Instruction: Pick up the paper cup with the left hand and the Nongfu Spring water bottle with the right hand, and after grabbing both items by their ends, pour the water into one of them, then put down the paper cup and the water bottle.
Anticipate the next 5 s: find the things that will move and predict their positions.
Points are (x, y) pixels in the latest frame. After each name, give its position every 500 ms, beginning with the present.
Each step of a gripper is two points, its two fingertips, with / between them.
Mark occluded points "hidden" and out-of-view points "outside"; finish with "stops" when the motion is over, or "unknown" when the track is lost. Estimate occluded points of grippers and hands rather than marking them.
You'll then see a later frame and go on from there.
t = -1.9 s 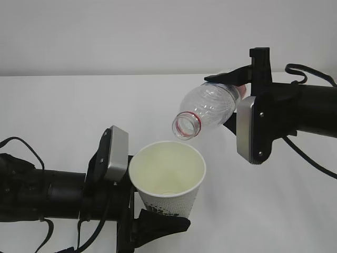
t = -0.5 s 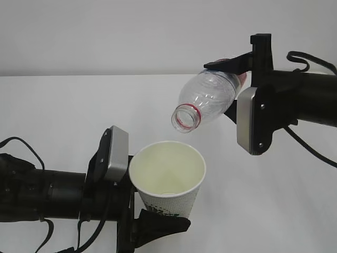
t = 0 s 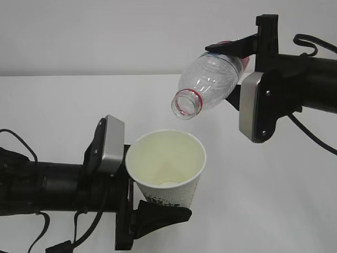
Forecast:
white paper cup: (166, 171) (165, 167) (165, 165) (165, 166) (165, 168) (165, 168) (165, 167) (166, 167) (171, 166) (177, 166) (180, 167)
clear plastic water bottle with red label: (211, 79) (213, 73) (214, 69) stops
robot's left gripper: (180, 177)/(186, 211) (180, 169)/(187, 203) (181, 172)/(187, 207) (182, 176)/(187, 212) (182, 177)/(187, 212) (181, 175)/(187, 211) (181, 175)/(187, 210) (181, 175)/(187, 210) (184, 171)/(190, 204) (193, 169)/(200, 203) (195, 178)/(200, 214)
robot's right gripper: (211, 81)/(211, 50) (213, 71)/(215, 39) stops

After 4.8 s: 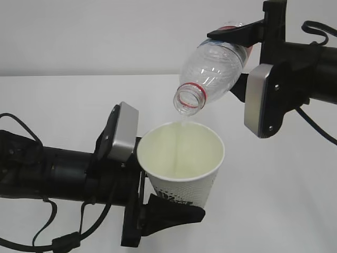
robot's left gripper: (195, 175)/(200, 210) (195, 179)/(200, 215) stops

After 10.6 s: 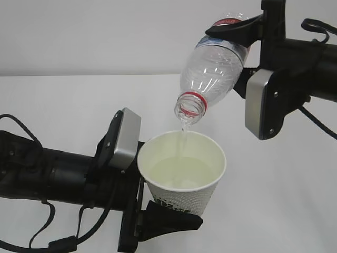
clear plastic water bottle with red label: (213, 66) (213, 66) (213, 66) (213, 64) (214, 62) (214, 61) (215, 58) (217, 51) (220, 41) (222, 35) (224, 30)
robot's right gripper: (213, 65)/(213, 34) (213, 65)/(213, 34) (213, 65)/(212, 33) (213, 63)/(214, 31) (213, 63)/(214, 31) (213, 63)/(215, 31) (213, 61)/(217, 28) (214, 59)/(220, 25) (213, 58)/(222, 24) (212, 58)/(223, 25) (210, 57)/(224, 25)

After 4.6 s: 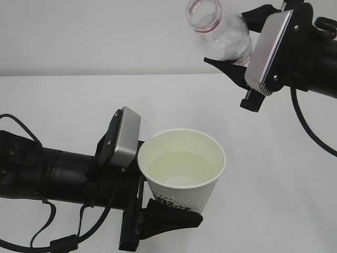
clear plastic water bottle with red label: (223, 33) (224, 29) (226, 26) (228, 23) (234, 21) (245, 22) (255, 26) (266, 32) (276, 36) (284, 37) (291, 37)
robot's right gripper: (211, 58)/(224, 25) (210, 57)/(225, 26) (211, 59)/(226, 29) (212, 57)/(228, 30) (215, 52)/(234, 28) (225, 46)/(246, 27) (237, 50)/(260, 37) (245, 52)/(269, 42) (256, 55)/(280, 45) (267, 54)/(293, 45) (272, 54)/(298, 46)

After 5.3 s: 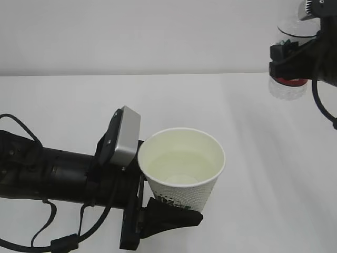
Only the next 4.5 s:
white paper cup: (181, 171) (181, 170) (181, 169) (181, 168) (180, 165) (179, 153) (171, 135) (149, 115) (122, 99) (102, 89)
clear plastic water bottle with red label: (296, 37) (297, 45) (297, 53) (295, 61) (291, 69) (288, 71) (287, 72) (286, 72) (287, 70) (287, 69)
robot's left gripper: (193, 180)/(198, 215) (193, 178)/(198, 212) (193, 177)/(198, 211) (193, 177)/(198, 211) (193, 177)/(198, 210) (191, 164)/(199, 194) (183, 147)/(196, 171) (157, 123)/(171, 141) (132, 111)/(147, 124) (112, 101)/(128, 112)
robot's right gripper: (280, 54)/(306, 47) (296, 53)/(323, 49) (282, 67)/(307, 63) (275, 78)/(299, 75) (269, 86)/(291, 83) (268, 86)/(290, 82) (267, 86)/(290, 82) (267, 85)/(290, 82) (268, 84)/(290, 80) (268, 82)/(290, 79)

